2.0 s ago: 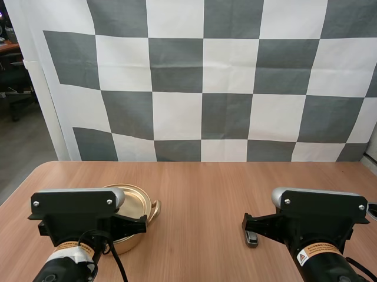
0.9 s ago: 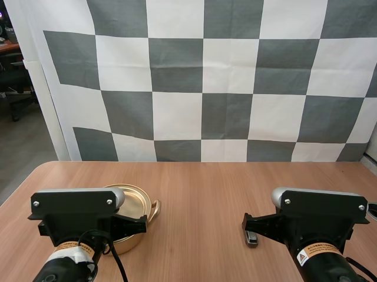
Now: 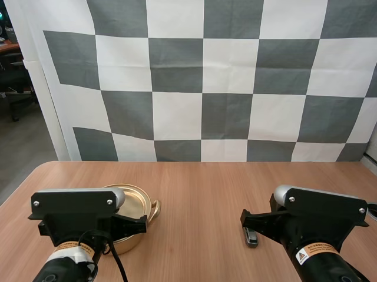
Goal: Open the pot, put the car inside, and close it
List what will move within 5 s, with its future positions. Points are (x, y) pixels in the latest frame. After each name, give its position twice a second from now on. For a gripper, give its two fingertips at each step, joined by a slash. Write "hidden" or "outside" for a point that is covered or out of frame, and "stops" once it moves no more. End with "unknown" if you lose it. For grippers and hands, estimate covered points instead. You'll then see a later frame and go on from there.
robot's left gripper: (110, 200)/(110, 200) (110, 199)/(110, 199) (98, 154)/(98, 154) (84, 115)/(84, 115) (120, 184)/(120, 184) (89, 205)/(89, 205) (105, 191)/(105, 191) (98, 194)/(110, 199) (90, 180)/(121, 198) (95, 188)/(127, 198) (101, 189)/(132, 198)
robot's right gripper: (277, 200)/(277, 200) (278, 195)/(278, 195) (287, 177)/(287, 177) (310, 148)/(310, 148) (302, 169)/(302, 169) (276, 169)/(276, 169) stops

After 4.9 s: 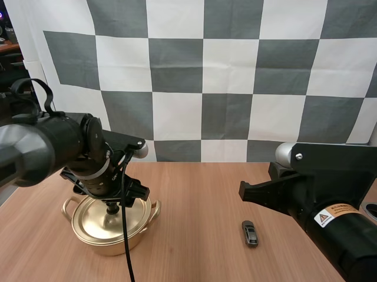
gold pot lid with black knob: (111, 214) (111, 214) (111, 214) (110, 214) (111, 208) (109, 174) (103, 144) (81, 134) (71, 130) stops
robot's left gripper: (100, 193)/(131, 202) (102, 187)/(132, 196) (101, 197)/(130, 205) (99, 202)/(129, 210) (109, 205)/(122, 209) (108, 169)/(120, 172) (96, 133)/(111, 135) (62, 116)/(83, 120) stops
robot's right gripper: (275, 169)/(275, 169) (275, 169)/(275, 169) (275, 169)/(275, 169) (275, 169)/(275, 169) (275, 169)/(275, 169) (275, 168)/(275, 168) (280, 169)/(280, 169) (264, 161)/(264, 161) (252, 195)/(252, 195) (251, 203)/(263, 199) (240, 201)/(268, 189)

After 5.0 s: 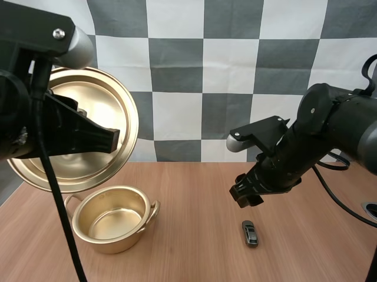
gold pot lid with black knob: (71, 130) (71, 130) (71, 130) (71, 130) (71, 130) (71, 130) (71, 130) (71, 130) (70, 130) (57, 124) (6, 99)
gray toy car: (250, 233) (250, 233) (250, 233) (250, 233) (250, 233) (250, 233) (248, 231) (242, 225) (233, 205) (208, 145) (171, 151)
robot's left gripper: (59, 115)/(81, 120) (59, 115)/(81, 120) (59, 115)/(81, 120) (59, 115)/(81, 120) (59, 115)/(81, 120) (59, 115)/(81, 120) (59, 115)/(81, 120) (59, 115)/(81, 120) (59, 115)/(81, 120) (45, 110)/(68, 116) outside
robot's right gripper: (240, 201)/(268, 189) (237, 218)/(264, 207) (238, 226)/(264, 216) (242, 230)/(267, 221) (241, 236)/(265, 227) (239, 240)/(263, 232) (236, 241)/(257, 233) (240, 239)/(251, 235) (228, 209)/(238, 205) (205, 135)/(217, 132) (160, 160)/(170, 155)

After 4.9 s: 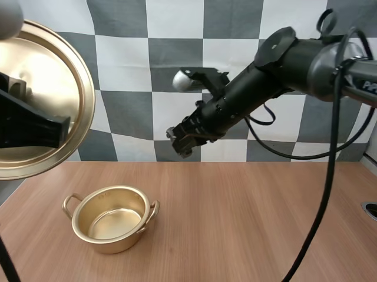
gold pot lid with black knob: (7, 99) (0, 98) (0, 98) (0, 98) (0, 99) (0, 99) (0, 99) (0, 99) (0, 113) (29, 143) (82, 163)
gray toy car: (179, 142) (138, 186) (123, 197) (112, 208) (110, 217) (108, 218) (109, 221) (110, 225) stops
robot's left gripper: outside/(13, 90) outside outside outside outside outside outside outside outside (21, 146)/(44, 152) (79, 147)/(94, 152)
robot's right gripper: (172, 150)/(183, 146) (137, 192)/(146, 185) (111, 194)/(120, 187) (111, 212)/(119, 207) (109, 221)/(117, 215) (106, 222)/(115, 217) (102, 224)/(117, 216) (93, 183)/(108, 174) (118, 158)/(138, 148) (180, 84)/(205, 74) (203, 12)/outside

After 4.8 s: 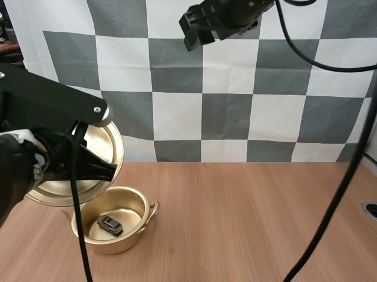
gold pot lid with black knob: (71, 158) (94, 171) (101, 189) (106, 203) (108, 208) (107, 210) (110, 213) stops
robot's left gripper: (62, 142)/(80, 148) (91, 161)/(105, 165) (98, 176)/(111, 179) (105, 192)/(117, 196) (107, 195)/(119, 198) (105, 196)/(116, 199) (100, 195)/(121, 202) (96, 189)/(124, 202) (93, 176)/(121, 191) (90, 131)/(91, 131) (65, 70)/(65, 70)
robot's right gripper: (191, 38)/(224, 28) (216, 3)/outside (218, 5)/outside (218, 4)/outside (218, 4)/outside (213, 2)/outside (213, 3)/outside (212, 2)/outside (212, 2)/outside (223, 2)/outside outside

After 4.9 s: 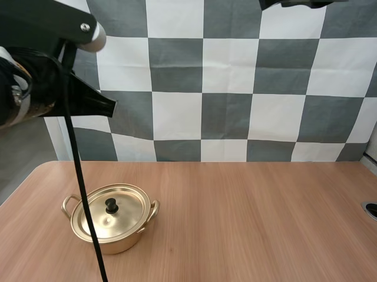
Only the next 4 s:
robot's left gripper: (68, 82)/(68, 82) (73, 79)/(73, 79) (90, 131)/(90, 131) (108, 173)/(108, 173) (111, 198)/(111, 198) stops
robot's right gripper: outside (350, 28)/(350, 28) (302, 94)/(303, 94) (281, 122)/(281, 122) (300, 141)/(300, 141) (279, 163)/(279, 163) (284, 177)/(284, 177) (279, 200)/(279, 200) (272, 200)/(272, 200)

